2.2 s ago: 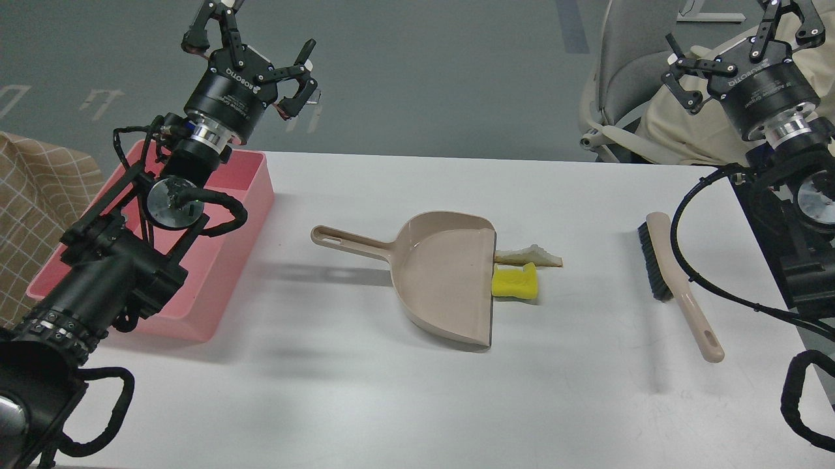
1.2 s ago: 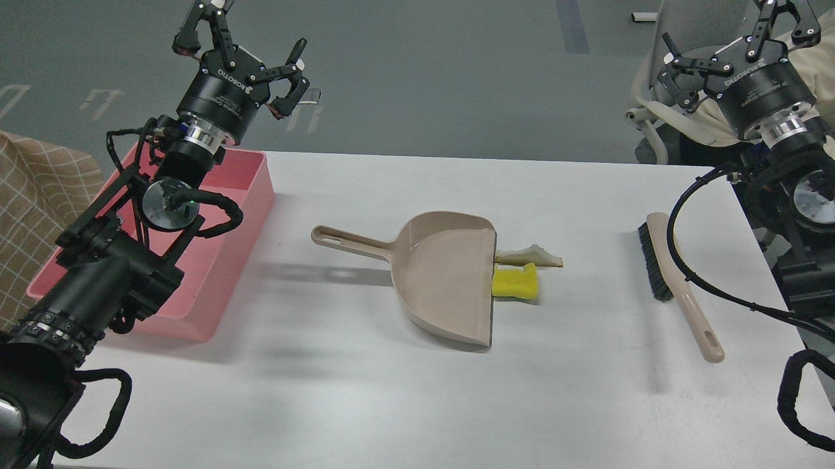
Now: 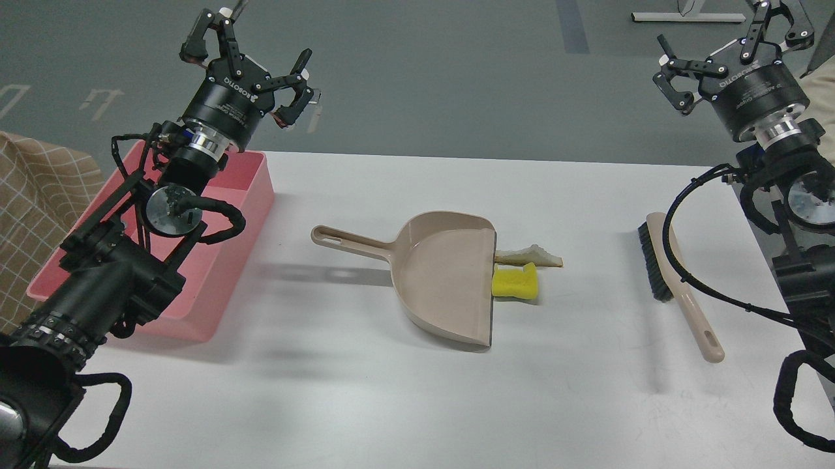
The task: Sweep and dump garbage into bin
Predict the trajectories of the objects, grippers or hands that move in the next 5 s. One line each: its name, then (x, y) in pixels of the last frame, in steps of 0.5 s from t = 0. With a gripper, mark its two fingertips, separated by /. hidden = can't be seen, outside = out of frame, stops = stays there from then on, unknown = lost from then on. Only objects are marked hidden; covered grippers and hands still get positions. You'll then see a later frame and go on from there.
robot's left gripper: outside/(307, 47) (264, 2)/(314, 55) (276, 11)/(310, 70) (292, 91)/(306, 139) (331, 157)/(331, 195) (345, 213)/(334, 243) (347, 237)/(332, 265) (343, 233)/(326, 261) (351, 228)/(334, 249) (352, 227)/(340, 242) (360, 232)/(354, 238)

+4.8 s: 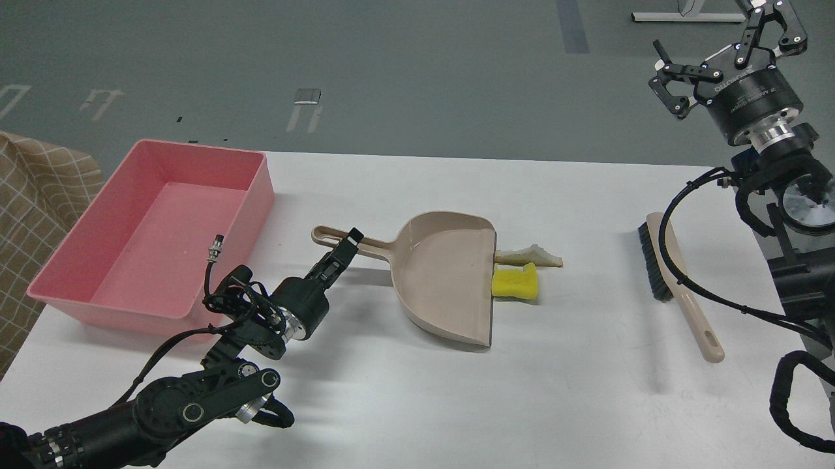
robot's right gripper: outside/(663, 38) outside/(663, 36) outside/(658, 40) (652, 47)/(631, 108) (627, 126)/(657, 162) (646, 192)/(695, 202) (666, 245)/(715, 252) (668, 293)/(718, 301) (668, 310)/(696, 315) (672, 312)/(689, 315) (679, 319)/(679, 319)

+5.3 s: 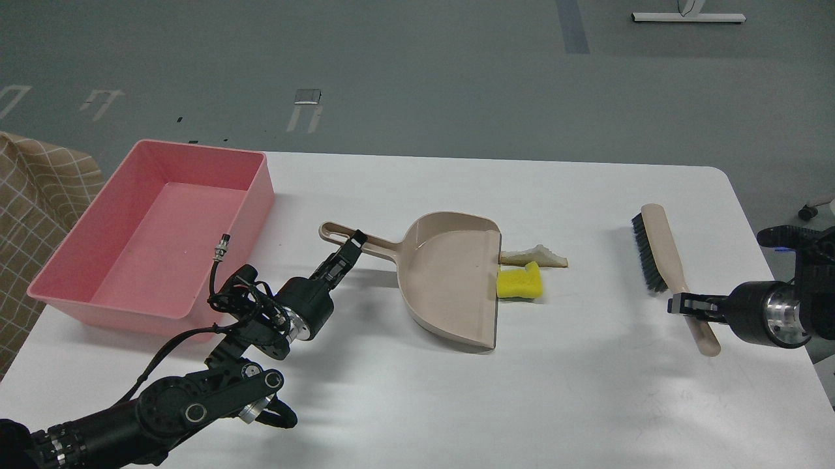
beige dustpan: (438, 274) (438, 274) (441, 275) (445, 276) (445, 276) (445, 276) (445, 276) (446, 275) (445, 274) (437, 266) (429, 259)
beige hand brush with black bristles: (671, 272) (646, 277) (615, 286) (569, 290) (513, 265) (512, 222) (561, 163) (607, 150) (646, 150) (650, 163) (654, 177)
yellow and green sponge piece: (521, 283) (521, 283) (523, 283) (519, 284) (467, 295) (443, 300) (444, 301) (444, 300) (443, 299) (433, 292) (424, 285)
triangular bread scrap: (535, 257) (535, 257) (536, 258) (528, 258) (464, 259) (435, 261) (440, 264) (440, 264) (440, 262) (431, 255) (423, 248)
robot's right gripper: (674, 308)/(674, 308) (642, 314)/(642, 314) (624, 326)/(624, 326) (577, 331)/(577, 331) (504, 326)/(504, 326) (501, 257)/(501, 257) (564, 205)/(564, 205) (608, 198)/(608, 198) (646, 197)/(646, 197) (651, 213)/(651, 213) (651, 223)/(651, 223)

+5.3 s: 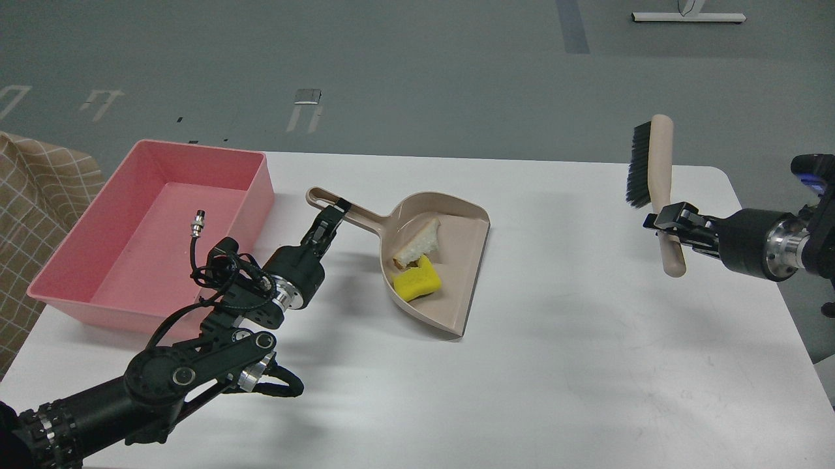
beige dustpan: (424, 254) (415, 231) (401, 228) (376, 222) (352, 201) (330, 178) (307, 149) (263, 128) (215, 116) (164, 123) (141, 135)
beige hand brush with black bristles: (656, 185) (656, 189) (655, 195) (652, 217) (652, 228) (653, 233) (655, 238) (652, 242) stops
yellow and green sponge piece: (417, 280) (410, 271) (402, 272) (381, 268) (362, 246) (346, 224) (330, 195) (288, 176) (241, 164) (192, 173) (166, 185)
triangular bread scrap: (417, 244) (423, 235) (416, 237) (397, 233) (376, 213) (358, 190) (338, 161) (297, 140) (252, 127) (203, 136) (179, 149)
robot's left gripper: (346, 199)/(344, 205) (330, 176)/(328, 181) (315, 176)/(313, 181) (287, 171)/(285, 177) (263, 154)/(262, 160) (242, 138)/(241, 145) (211, 115)/(211, 122) (175, 94)/(175, 103) (102, 78)/(102, 88) (40, 76)/(41, 85) (17, 87)/(17, 96)
robot's right gripper: (651, 226)/(651, 226) (651, 229)/(651, 229) (650, 237)/(650, 237) (648, 259)/(648, 259) (648, 267)/(648, 267) (649, 269)/(649, 269) (651, 275)/(651, 275) (648, 279)/(648, 279) stops

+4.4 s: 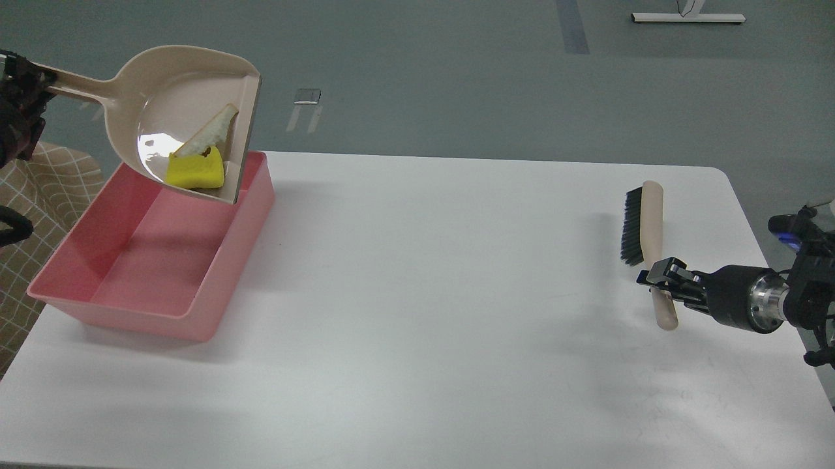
beige dustpan: (168, 120) (145, 137) (120, 128) (103, 130) (99, 120) (122, 105) (188, 114) (283, 150) (339, 163) (382, 204) (401, 256)
yellow and green sponge piece: (196, 169) (171, 187) (150, 187) (157, 219) (146, 261) stops
triangular bread scrap: (207, 133) (183, 150) (170, 153) (196, 200) (222, 245) (222, 245) (222, 245) (222, 245) (222, 245) hidden hidden
robot's left gripper: (47, 74)/(48, 84) (24, 89)/(24, 99) outside outside outside outside (92, 63)/(91, 72) (187, 96)/(186, 105) (251, 103)/(250, 110) (312, 148)/(310, 154) (330, 188)/(326, 194)

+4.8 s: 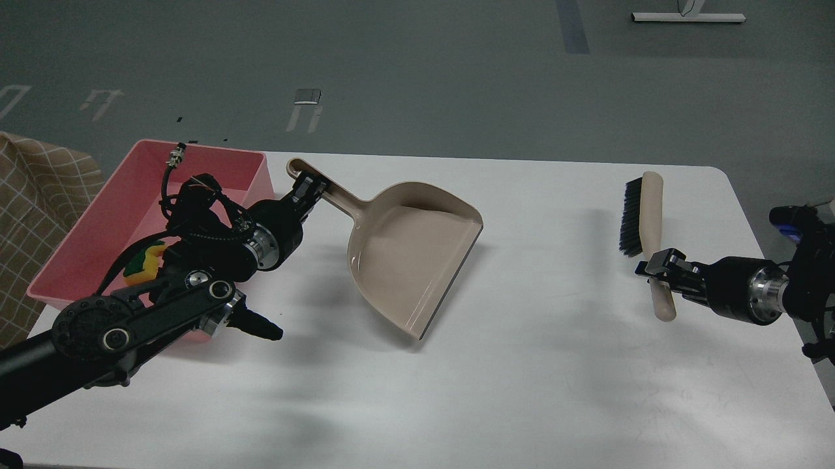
beige dustpan: (403, 251) (397, 267) stops
beige hand brush with black bristles: (647, 236) (646, 237) (646, 237) (645, 240) (638, 247) (629, 260) stops
robot's left gripper: (328, 181)/(324, 187) (326, 193)/(321, 199) (332, 191)/(318, 208) (335, 188)/(315, 212) (338, 185)/(315, 213) (339, 180)/(315, 209) (338, 174)/(314, 204) (341, 130)/(317, 171) (350, 26)/(337, 73) outside outside
robot's right gripper: (642, 273)/(642, 273) (640, 273)/(640, 273) (640, 273)/(640, 273) (639, 274)/(639, 274) (629, 281)/(634, 286) (621, 273)/(647, 295) (621, 256)/(655, 285) (629, 206)/(660, 239) (693, 63)/(682, 121) outside/(738, 9) outside/(666, 15)

